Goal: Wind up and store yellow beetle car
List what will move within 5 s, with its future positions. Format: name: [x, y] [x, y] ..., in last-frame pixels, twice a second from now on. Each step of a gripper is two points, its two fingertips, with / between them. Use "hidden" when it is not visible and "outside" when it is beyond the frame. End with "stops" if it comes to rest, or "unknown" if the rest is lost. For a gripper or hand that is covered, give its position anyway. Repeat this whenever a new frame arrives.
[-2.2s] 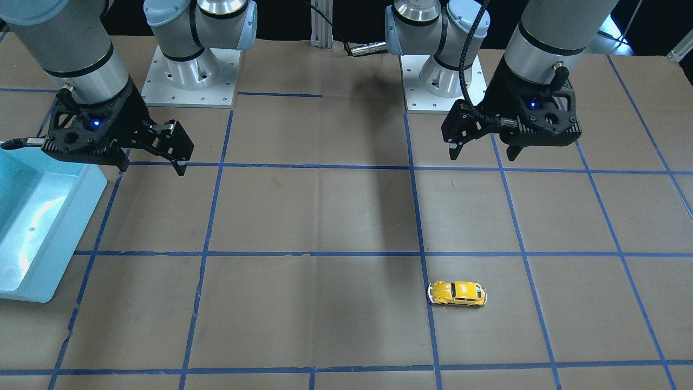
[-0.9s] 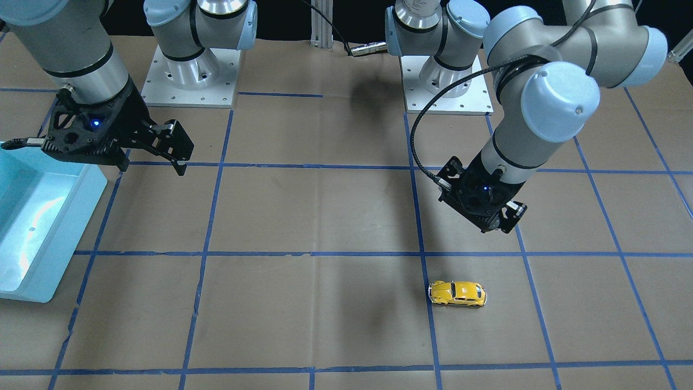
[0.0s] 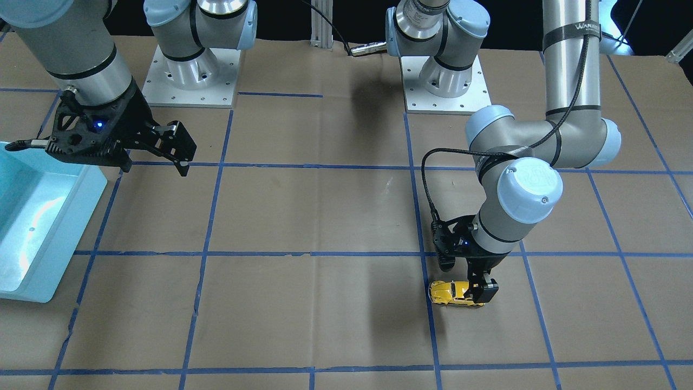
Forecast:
robot's left gripper: [468, 293]/[455, 253] [465, 302]/[456, 263] [468, 309]/[458, 270] [468, 310]/[459, 274] [468, 309]/[459, 276] [467, 303]/[462, 284] [471, 308]/[465, 290] [463, 310]/[458, 292] [462, 308]/[457, 290] [461, 306]/[456, 289] [469, 306]/[463, 289]

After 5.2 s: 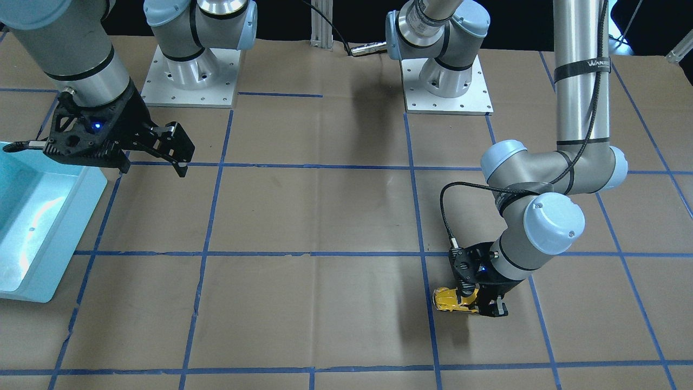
yellow beetle toy car: [462, 300] [464, 300] [465, 300] [467, 300] [472, 300] [477, 300] [482, 300] [486, 300] [488, 299] [490, 299] [496, 298]
robot's left gripper: [471, 306]/[465, 289] [473, 307]/[468, 289] [476, 307]/[470, 289] [477, 307]/[471, 290] [477, 307]/[471, 290] [487, 307]/[481, 289] [491, 306]/[485, 289] [499, 306]/[492, 289] [501, 305]/[494, 288] stops

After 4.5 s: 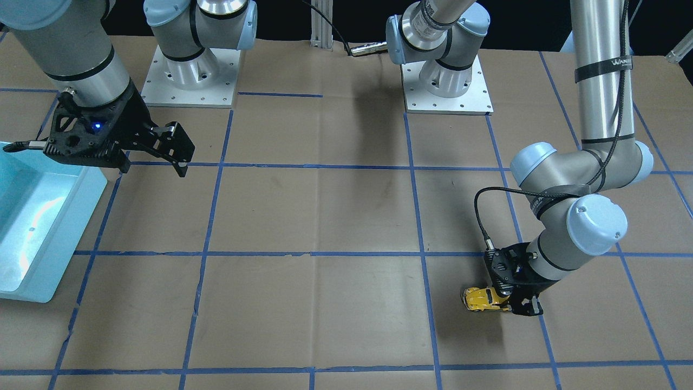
yellow beetle toy car: [491, 299] [496, 298] [502, 298] [505, 298] [507, 297] [510, 297] [513, 296] [515, 296] stops
robot's left gripper: [501, 305]/[495, 288] [504, 305]/[498, 288] [513, 304]/[507, 287] [515, 304]/[508, 287] [518, 304]/[512, 287] [519, 304]/[513, 287] [523, 303]/[517, 286] [526, 303]/[520, 286] [526, 303]/[520, 286] [528, 303]/[522, 286] [532, 302]/[526, 285]

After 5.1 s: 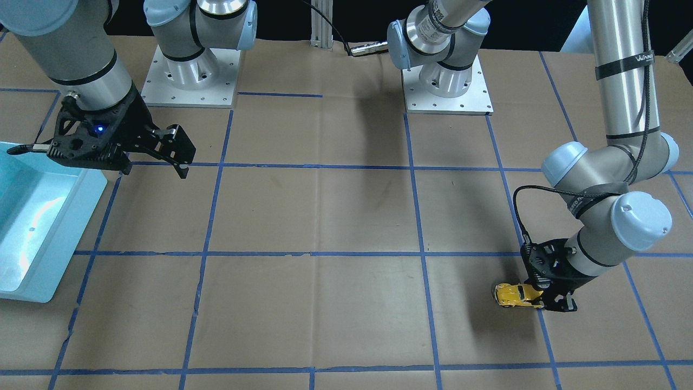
yellow beetle toy car: [521, 295] [511, 294] [479, 293] [383, 289] [286, 285] [179, 283] [120, 283] [90, 283] stops
robot's left gripper: [532, 302]/[526, 285] [535, 303]/[525, 276] [534, 280]/[513, 240] [508, 231]/[470, 199] [503, 179]/[450, 169] [505, 162]/[453, 165] [503, 159]/[451, 163] stops
robot's right gripper: [184, 174]/[132, 170] [184, 174]/[133, 170] [184, 174]/[133, 170] [184, 174]/[133, 170] [184, 174]/[133, 170] [184, 174]/[133, 170] [184, 174]/[133, 170] [178, 174]/[125, 174] [135, 195]/[79, 205] [114, 225]/[59, 251] [91, 245]/[50, 282]

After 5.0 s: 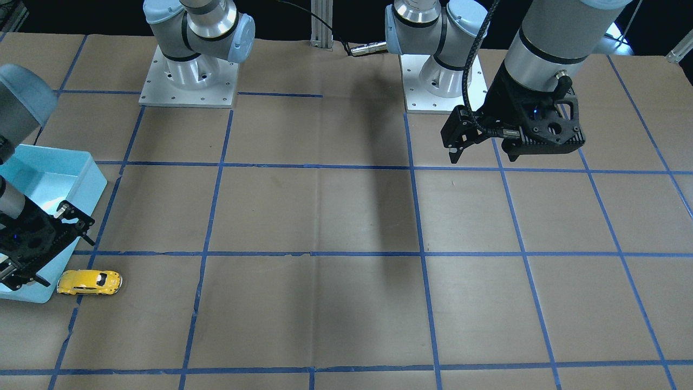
yellow beetle toy car: [90, 283] [90, 283] [90, 283] [91, 282] [93, 281] [94, 281] [65, 279] [37, 278] [11, 272] [5, 232] [4, 209]
robot's right gripper: [91, 243]/[49, 279] [110, 257]/[78, 296] [106, 264]/[76, 302] [103, 261]/[76, 299] [106, 260]/[81, 297] [104, 268]/[88, 291] [93, 274]/[77, 293] [64, 274]/[42, 296] [10, 260]/outside outside [12, 218]/outside

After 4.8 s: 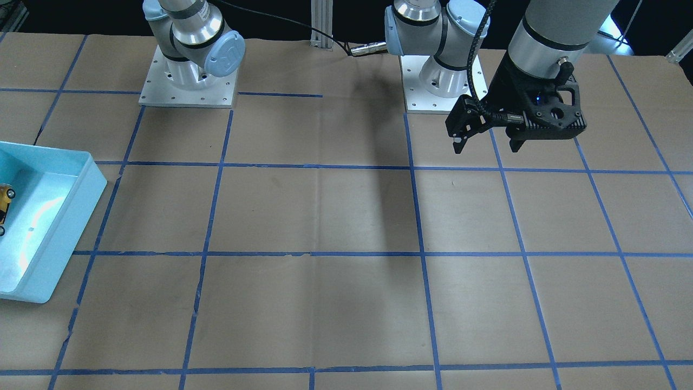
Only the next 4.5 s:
yellow beetle toy car: [1, 208] [9, 210] [16, 213] [22, 215] [27, 215] [32, 215] stops
robot's right gripper: [1, 219]/outside [28, 220]/[7, 219] [27, 219]/[8, 215] [30, 219]/[12, 216] [33, 218]/[8, 213] outside outside [86, 198]/[39, 183] [168, 185]/[119, 171] [190, 181]/[142, 169]

